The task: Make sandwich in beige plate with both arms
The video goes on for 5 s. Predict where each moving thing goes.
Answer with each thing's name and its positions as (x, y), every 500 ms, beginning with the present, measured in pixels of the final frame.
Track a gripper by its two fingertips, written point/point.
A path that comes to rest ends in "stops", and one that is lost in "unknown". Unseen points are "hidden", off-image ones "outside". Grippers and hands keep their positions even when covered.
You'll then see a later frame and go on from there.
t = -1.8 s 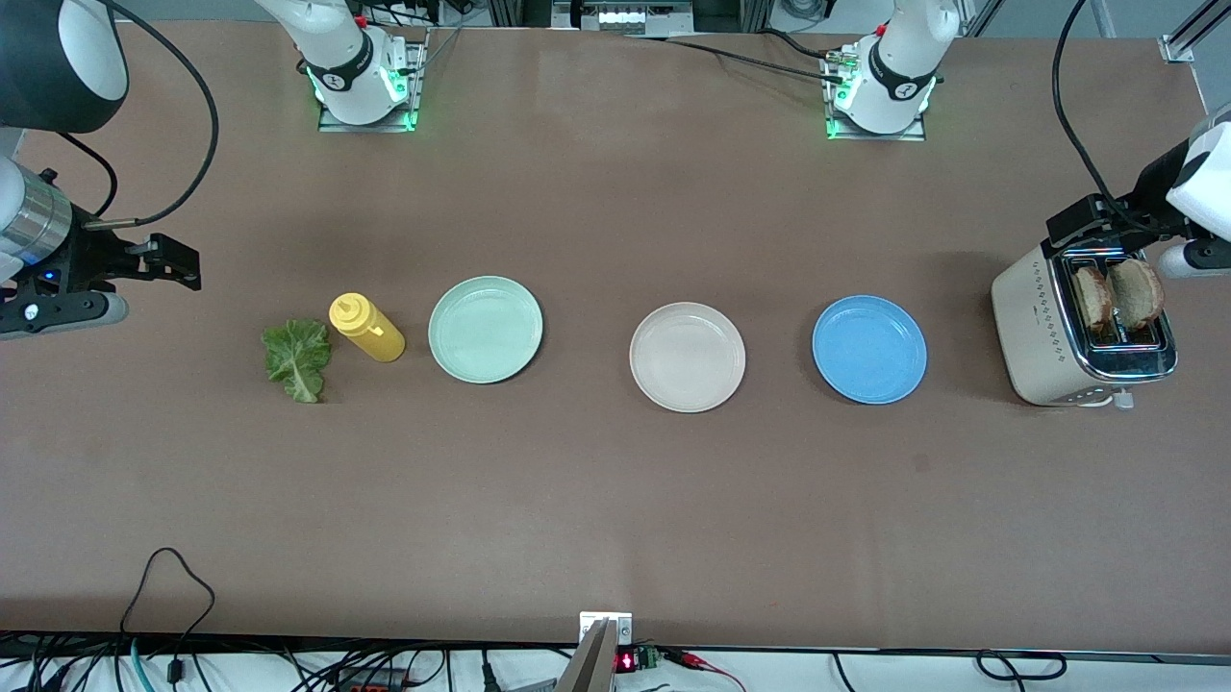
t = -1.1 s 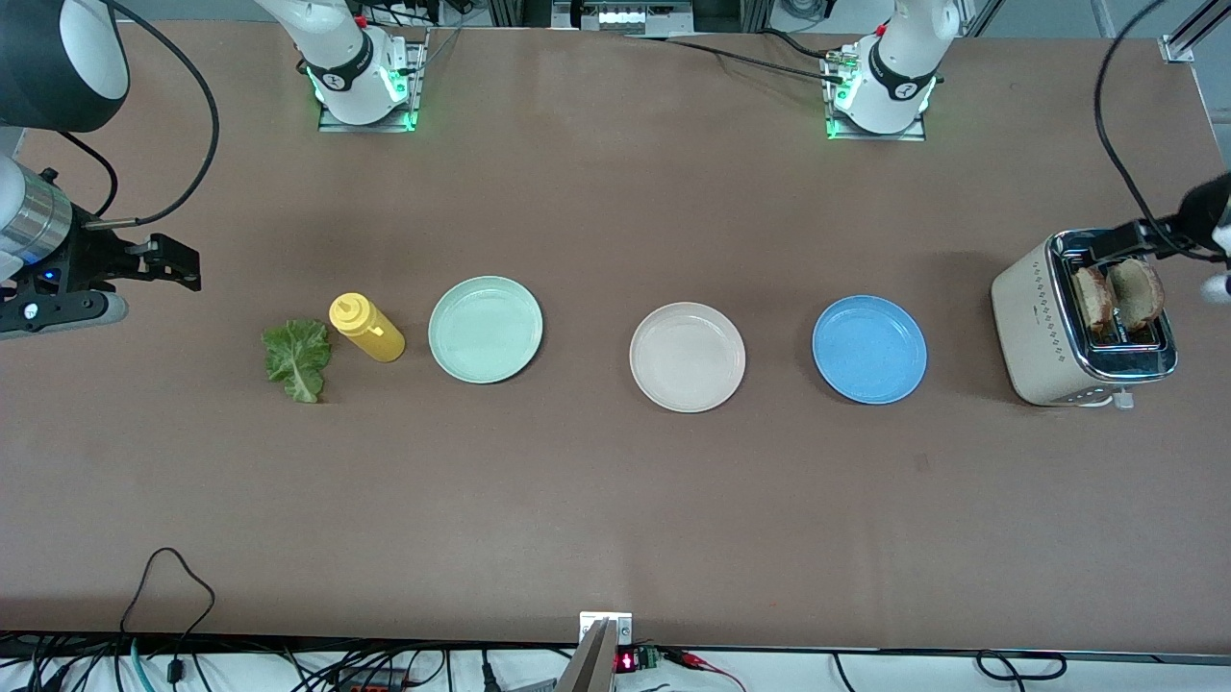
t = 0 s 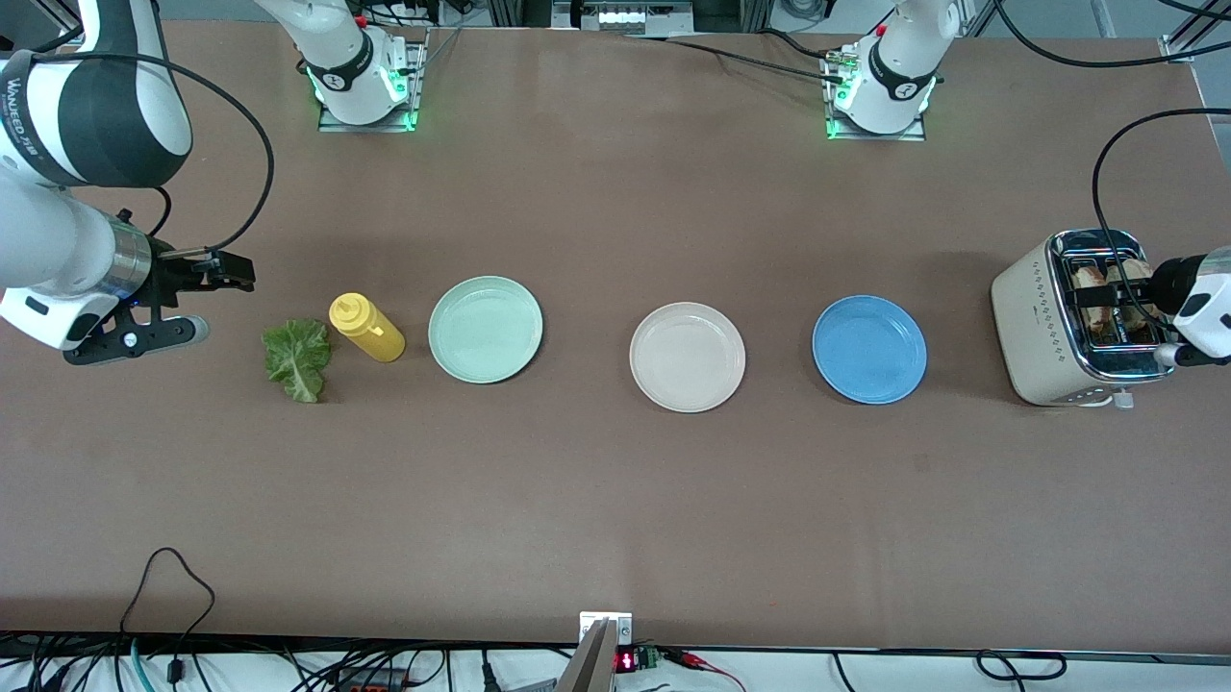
slice of bread: (1091, 298) (1091, 298) (1095, 284) (1041, 276) (910, 284) (814, 312) (719, 340) (680, 348) (677, 347) (687, 355) (690, 358)
robot's left gripper: (1067, 299)/(1119, 293) (1075, 297)/(1099, 293) (1095, 288)/(1100, 287) (1106, 228)/(1112, 229) (894, 276)/(898, 277) (729, 314)/(733, 315) (698, 339)/(702, 339) (685, 330)/(688, 330) (686, 333)/(694, 333) (690, 350)/(725, 350) (732, 355)/(775, 363)
robot's right gripper: (177, 299)/(246, 285) (174, 295)/(242, 281) (175, 296)/(243, 282) (175, 296)/(243, 282) (175, 296)/(243, 282) (171, 295)/(239, 282) (169, 295)/(237, 282) (177, 286)/(244, 273) (203, 286)/(265, 272) (244, 299)/(297, 279) (273, 305)/(309, 263)

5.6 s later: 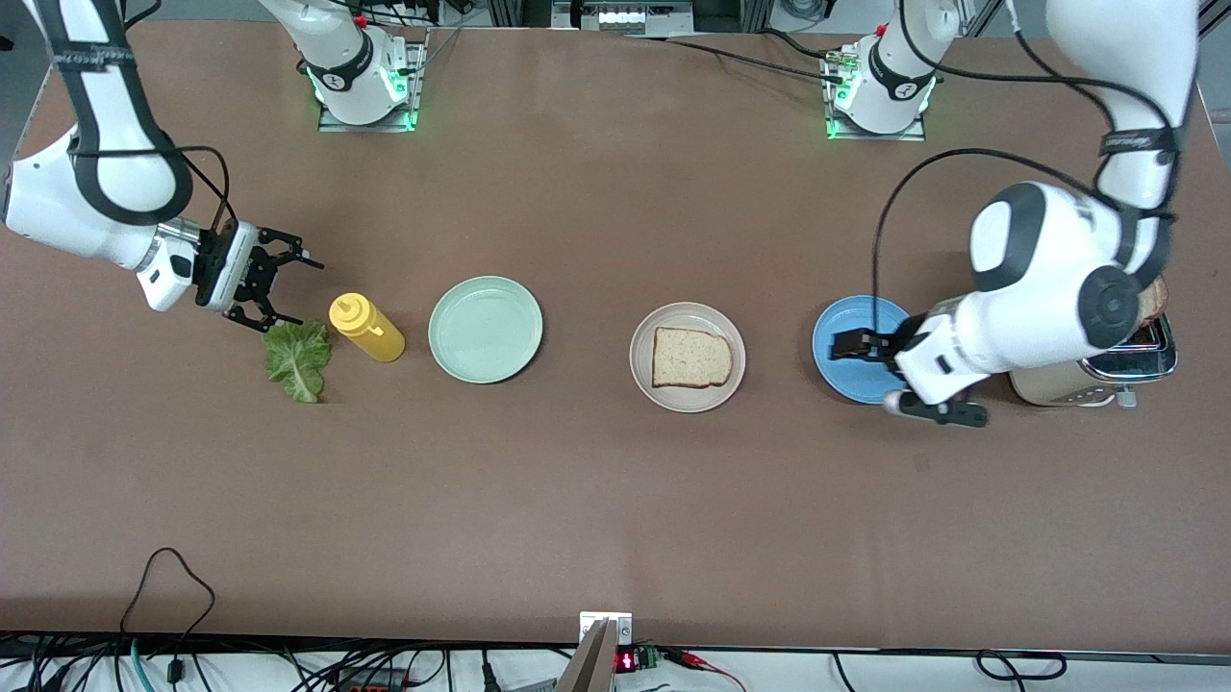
yellow mustard bottle: (367, 327) (367, 327) (367, 327) (367, 327) (367, 327) (368, 331) (370, 340) (371, 349) (399, 324) (482, 276) (536, 275)
robot's left gripper: (832, 353)/(885, 365) (959, 349)/(1025, 357) (1057, 307)/(1133, 308) (1045, 278)/(1122, 278) (1047, 275)/(1124, 275) (1045, 274)/(1121, 274) (1047, 273)/(1123, 273) (1058, 269)/(1134, 268) stops
robot's right gripper: (301, 320)/(320, 269) (334, 328)/(348, 278) (341, 328)/(355, 279) (343, 345)/(357, 297) (350, 344)/(364, 296) (361, 350)/(374, 301) (376, 351)/(385, 317) (380, 371)/(392, 336) (400, 351)/(412, 317) (470, 296)/(487, 264) (534, 275)/(549, 248)

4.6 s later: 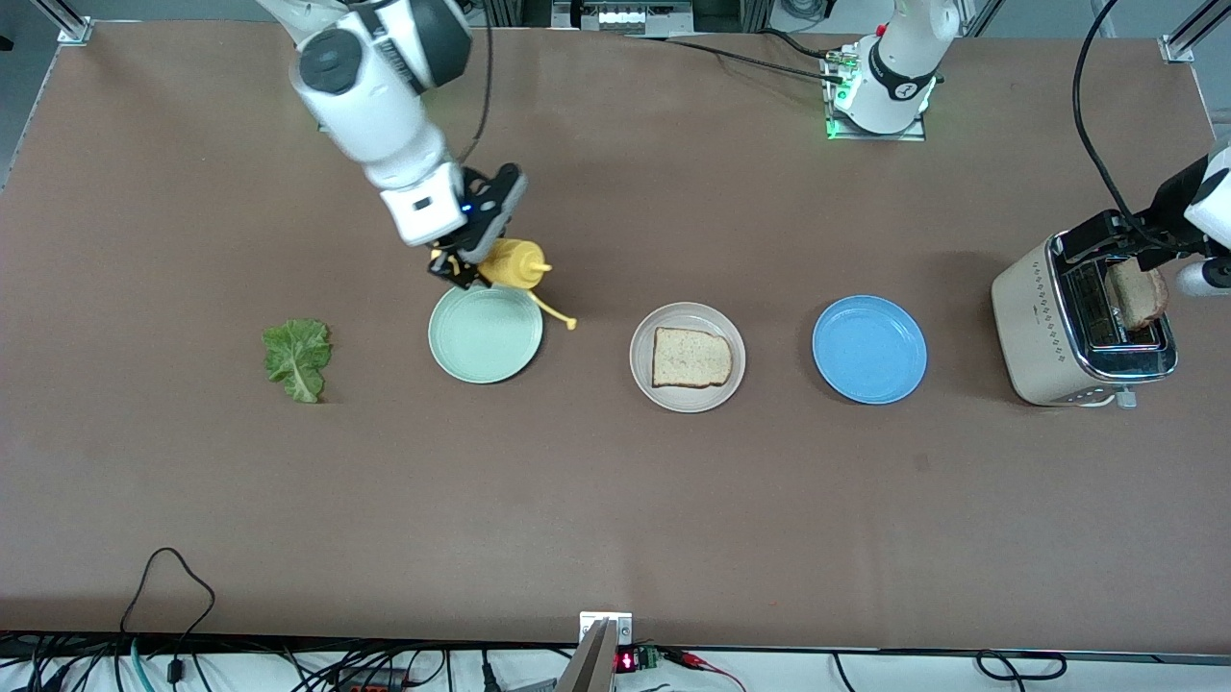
yellow mustard bottle: (504, 263) (546, 279) (589, 295) (589, 309) (530, 330) (418, 318) (387, 306) (371, 302) stops
robot's right gripper: (483, 287)/(501, 257) (551, 277)/(565, 250) (591, 312)/(602, 286) (596, 326)/(607, 301) (526, 351)/(541, 322) (408, 343)/(419, 309) (390, 333)/(396, 300) (380, 322)/(385, 291) (382, 320)/(386, 291) (383, 322)/(388, 287) (364, 331)/(373, 282)

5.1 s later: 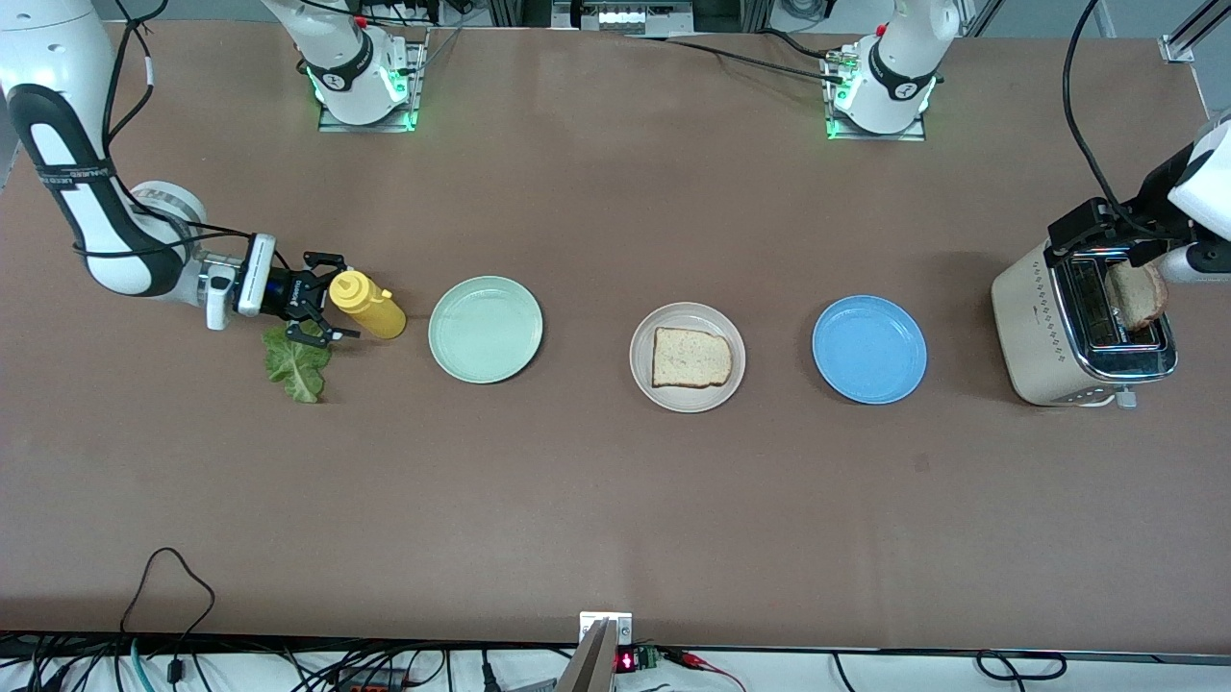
green lettuce leaf: (296, 358) (296, 358) (296, 358) (296, 358) (296, 358) (296, 358) (299, 357) (303, 354) (282, 351) (267, 302) (399, 275)
robot's left gripper: (1048, 260)/(1126, 261) (1048, 261)/(1126, 261) (1056, 262)/(1134, 261) (1062, 263)/(1139, 261) (1061, 263)/(1138, 261) (1060, 263)/(1137, 261) (1057, 264)/(1133, 262) (1047, 270)/(1121, 268) (1043, 269)/(1118, 268) (1102, 287)/(1171, 277) (1135, 301)/(1196, 283)
robot's right gripper: (361, 332)/(370, 282) (308, 328)/(319, 279) (258, 359)/(278, 309) (230, 379)/(270, 349) (236, 385)/(288, 367) (258, 381)/(310, 372) (277, 384)/(315, 376) (292, 385)/(294, 385) (264, 381)/(266, 381) (245, 340)/(247, 339) (375, 310)/(378, 310)

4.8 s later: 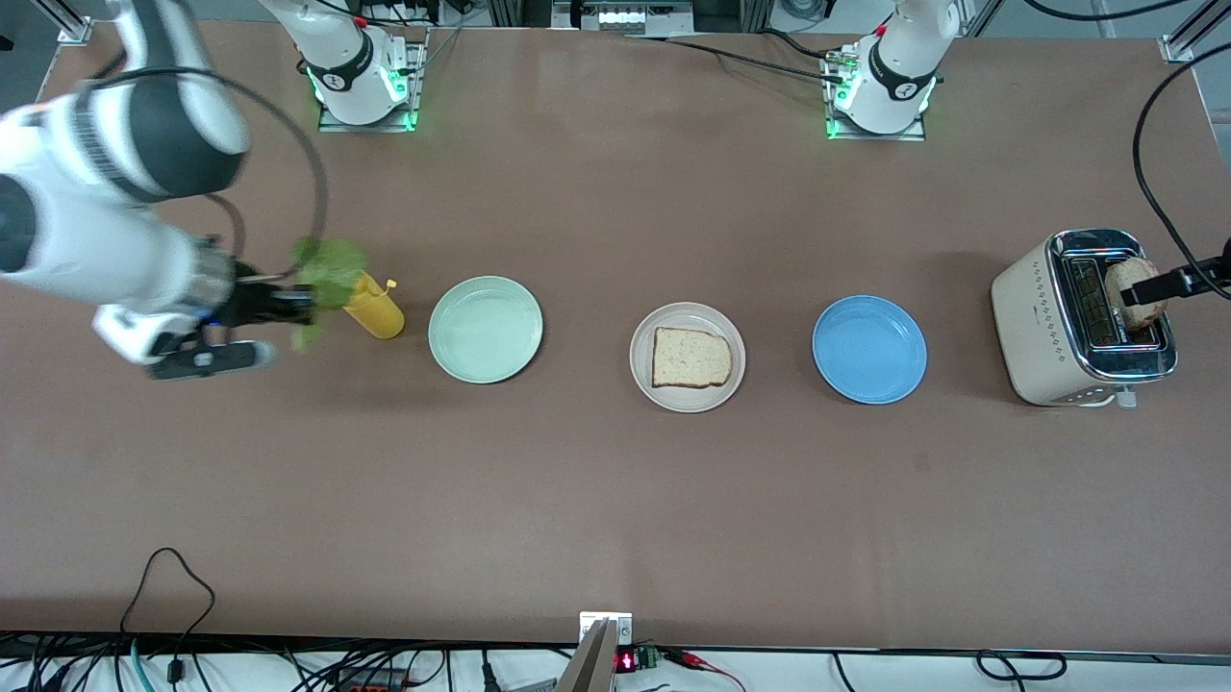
slice of bread: (1135, 294) (1135, 294) (1135, 294) (1135, 294) (1144, 297) (1171, 267) (1030, 281) (837, 309) (741, 337) (702, 342) (690, 340)
green lettuce leaf: (327, 281) (537, 270) (639, 303) (700, 331) (699, 347) (692, 358) stops
robot's left gripper: (1126, 299)/(1190, 283) (1143, 303)/(1198, 287) (1128, 305)/(1178, 294) (1116, 295)/(1148, 288) (1139, 290)/(1146, 289) (1212, 239)/(1217, 239) (1052, 263)/(1055, 265) (856, 299)/(858, 300) (751, 324)/(754, 325) (703, 326)/(706, 327) (702, 327)/(705, 328)
robot's right gripper: (304, 319)/(307, 319) (513, 300)/(515, 301) (619, 319)/(620, 321) (661, 341)/(662, 343) (660, 352)/(662, 354) (655, 339)/(670, 370) (597, 316)/(627, 362) (404, 279)/(457, 309) (193, 298)/(261, 299) (61, 281)/(139, 271) (116, 288)/(189, 274)

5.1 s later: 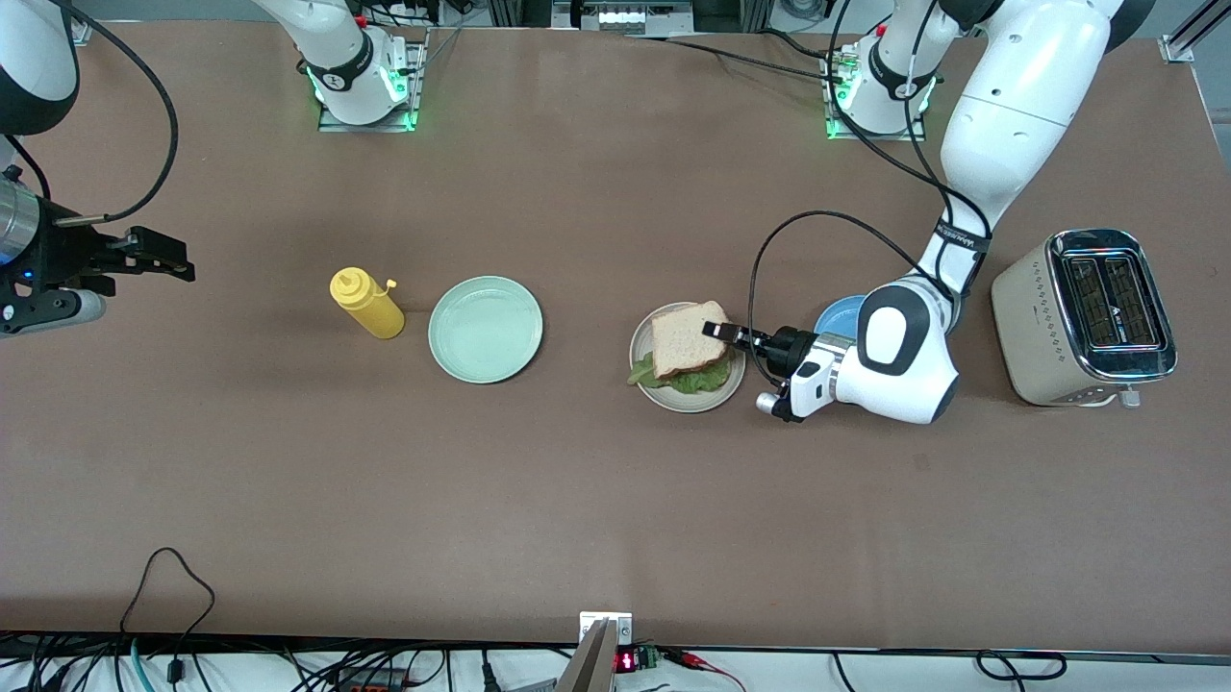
robot's left gripper: (701, 327)/(704, 328) (702, 331)/(704, 332) (702, 349)/(716, 357) (712, 365)/(733, 384) (723, 364)/(746, 386) (778, 361)/(811, 387) (891, 384)/(945, 412) (1042, 360)/(1111, 376) (1093, 277)/(1172, 278) (1057, 249)/(1133, 249) (1056, 228)/(1131, 227)

